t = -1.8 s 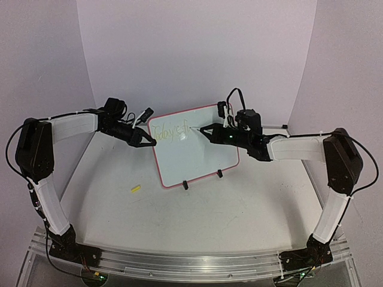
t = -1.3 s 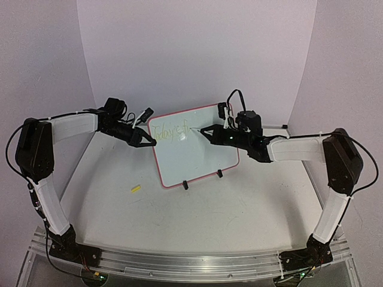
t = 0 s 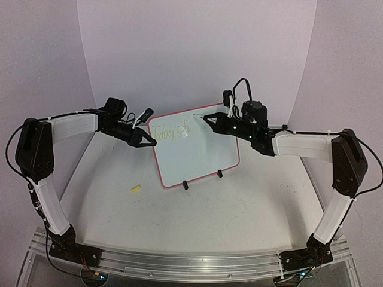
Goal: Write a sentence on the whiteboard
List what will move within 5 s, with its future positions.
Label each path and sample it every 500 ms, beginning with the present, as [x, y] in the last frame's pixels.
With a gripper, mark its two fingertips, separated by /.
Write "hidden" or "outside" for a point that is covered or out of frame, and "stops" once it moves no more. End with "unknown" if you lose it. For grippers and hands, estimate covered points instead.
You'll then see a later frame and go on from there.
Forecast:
white marker: [205, 118] [203, 123] [204, 131] [205, 125] [206, 119] [207, 121] [207, 127] [208, 131] [210, 130] [214, 125] [222, 118]
right gripper: [203, 118]/[204, 117] [202, 123]/[202, 121] [202, 131]/[203, 129] [204, 125]/[204, 124] [205, 120]/[205, 118] [205, 122]/[206, 120] [206, 127]/[206, 126] [206, 131]/[207, 130] [208, 131]/[209, 129] [212, 125]/[213, 123] [220, 118]/[221, 116]

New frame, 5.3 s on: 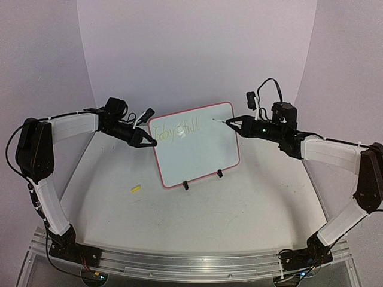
white marker: [227, 123] [224, 128] [221, 124] [220, 122] [219, 124] [219, 126] [220, 126] [220, 124] [221, 122] [223, 120] [222, 118]
right gripper: [226, 123]/[226, 121] [223, 128]/[223, 126] [220, 125]/[220, 123] [218, 123]/[219, 121] [218, 124]/[219, 122] [218, 127]/[218, 125] [218, 127]/[219, 125] [219, 125]/[219, 123] [220, 122]/[221, 120] [222, 121]/[222, 119] [221, 119]/[222, 117]

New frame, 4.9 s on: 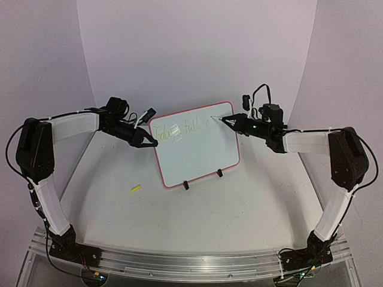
white marker: [223, 119] [221, 116] [221, 120] [221, 132] [220, 130] [223, 124] stops
right gripper: [221, 120]/[222, 118] [220, 117]/[221, 115] [220, 121]/[220, 119] [220, 132]/[221, 130] [219, 131]/[219, 129] [222, 124]/[222, 123] stops

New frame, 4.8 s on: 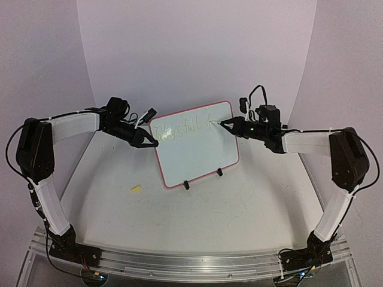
white marker: [221, 123] [223, 123] [232, 114] [213, 132] [191, 157] [176, 168] [175, 159] [176, 156] [177, 158] [181, 170] [178, 164]
right gripper: [220, 124]/[221, 122] [222, 124]/[223, 122] [231, 114]/[232, 112] [212, 132]/[213, 130] [189, 158]/[190, 156] [175, 169]/[175, 167] [173, 160]/[174, 158] [174, 157]/[175, 155] [176, 159]/[176, 157] [180, 171]/[180, 169] [177, 164]/[177, 163]

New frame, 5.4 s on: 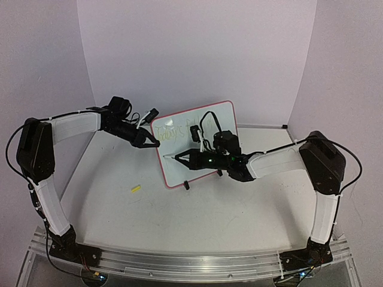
white marker: [175, 157] [175, 158] [178, 159] [179, 161] [178, 162] [179, 158] [179, 156] [180, 158] [182, 161] stops
right gripper: [174, 158]/[175, 156] [174, 158]/[175, 157] [177, 160]/[178, 158] [178, 163]/[178, 160] [177, 163]/[178, 161] [178, 159]/[178, 156] [177, 156]/[178, 154] [179, 159]/[179, 157] [181, 161]/[181, 159] stops

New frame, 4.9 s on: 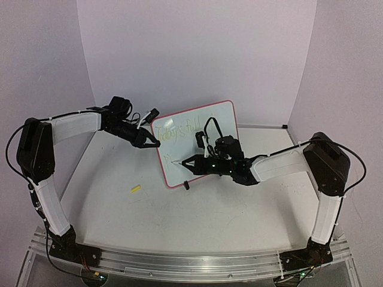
white marker: [183, 163] [182, 160] [182, 158] [183, 158] [184, 158] [186, 157] [188, 157] [189, 157] [186, 156] [188, 162] [189, 159]
right gripper: [181, 164]/[182, 162] [181, 160]/[181, 158] [181, 159]/[181, 157] [182, 158]/[182, 157] [183, 158]/[184, 157] [185, 158]/[185, 156] [187, 158]/[187, 156] [187, 158]/[188, 156] [184, 157]/[185, 155] [186, 163]/[187, 161] [187, 160]/[188, 157]

